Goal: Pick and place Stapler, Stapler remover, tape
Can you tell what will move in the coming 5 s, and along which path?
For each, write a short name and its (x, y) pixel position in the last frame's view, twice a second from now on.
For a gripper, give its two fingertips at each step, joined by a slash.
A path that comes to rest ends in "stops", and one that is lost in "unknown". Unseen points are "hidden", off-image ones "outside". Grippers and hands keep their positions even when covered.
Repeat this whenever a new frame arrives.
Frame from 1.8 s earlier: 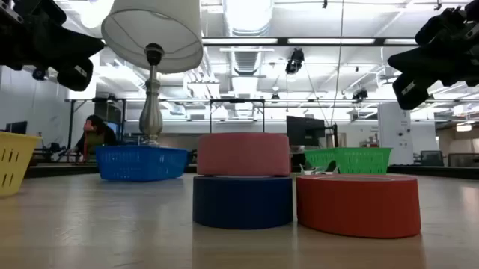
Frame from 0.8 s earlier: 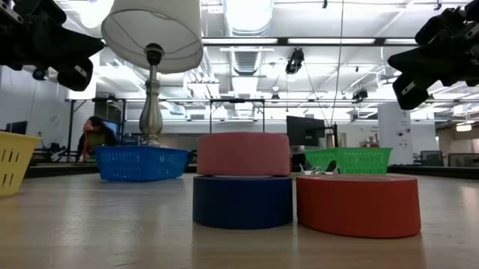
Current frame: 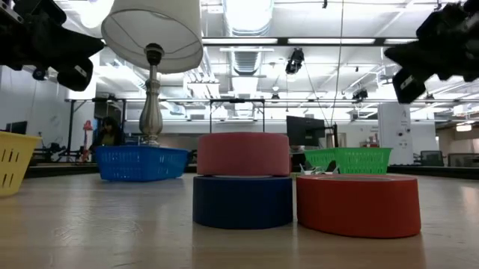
robot's right gripper: (385, 49)/(385, 49) (367, 31)/(367, 31) (333, 11)/(333, 11) (276, 65)/(282, 74) (251, 113)/(268, 123) (248, 150)/(261, 154) (251, 170)/(263, 170) (250, 176)/(262, 176) (253, 177)/(262, 177) (259, 163)/(265, 164) (282, 106)/(285, 111)

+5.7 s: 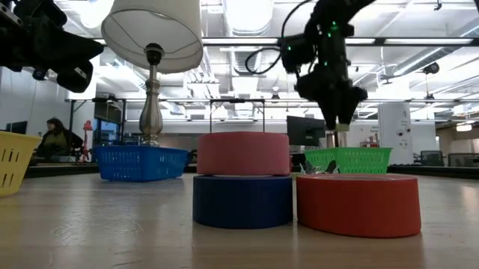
robot's right gripper: (330, 132)/(341, 134) (317, 157)/(334, 160) (324, 167)/(342, 170) (319, 172)/(338, 174) (316, 159)/(340, 162) (267, 111)/(288, 122) (281, 121)/(279, 131) (291, 152)/(281, 155) (305, 174)/(292, 171) (306, 177)/(294, 173) (307, 180)/(297, 178)

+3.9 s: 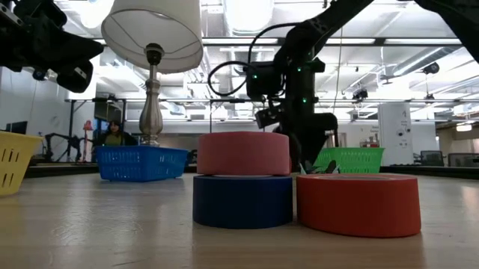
olive green stapler: hidden hidden hidden hidden (309, 139) (337, 134) hidden hidden hidden hidden hidden
robot's right gripper: (305, 176)/(292, 174) (302, 173)/(291, 169) (308, 181)/(297, 178) (286, 166)/(283, 165) (301, 130)/(309, 135) (328, 148)/(345, 151) (328, 169)/(346, 169) (326, 174)/(345, 174) (325, 171)/(350, 171) (288, 116)/(308, 126) (239, 106)/(252, 118)

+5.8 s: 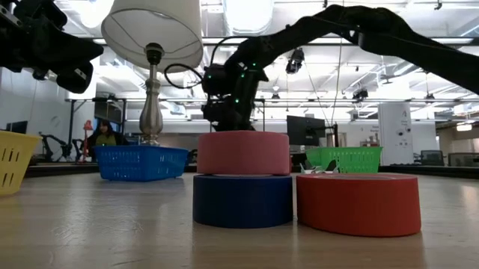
robot's right gripper: (220, 160)/(229, 161) (223, 160)/(233, 164) (215, 165)/(226, 168) (217, 169)/(229, 170) (219, 172)/(230, 173) (231, 174)/(231, 174) (209, 151)/(214, 153) (203, 159)/(230, 165) (200, 168)/(232, 173) (206, 172)/(234, 178) (215, 176)/(226, 178)

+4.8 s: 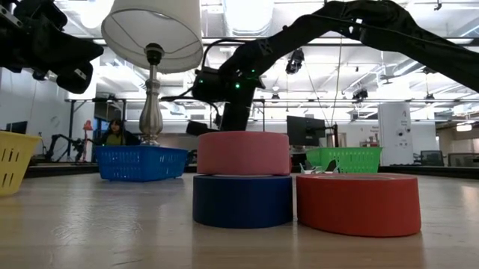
olive green stapler: hidden hidden (269, 111) (326, 117) hidden hidden hidden hidden hidden hidden hidden
robot's left gripper: (100, 55)/(98, 54) (100, 55)/(98, 54) (100, 55)/(98, 54) (100, 55)/(98, 54) (100, 55)/(98, 54) (100, 55)/(98, 54) (101, 51)/(100, 49) outside outside (190, 24)/outside (248, 56)/(261, 28)
robot's right gripper: (212, 174)/(231, 178) (227, 172)/(233, 172) (273, 110)/(275, 112) (331, 118)/(329, 120) (353, 161)/(349, 161) (352, 173)/(347, 173) (330, 148)/(326, 149) (280, 79)/(286, 90) (280, 50)/(285, 65) outside/(298, 11) outside

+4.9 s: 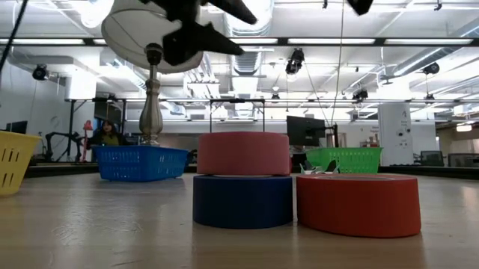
red tape roll: hidden hidden hidden hidden hidden (133, 164) (109, 164) (85, 164) (64, 154) (61, 104) (26, 89)
robot's left gripper: (237, 49)/(249, 20) (250, 100)/(266, 81) (243, 127)/(259, 110) (244, 145)/(258, 134) (244, 122)/(251, 115) (139, 67)/(143, 58) (103, 76)/(108, 68) (79, 113)/(78, 94) (54, 163)/(40, 156) (79, 116)/(77, 109) outside

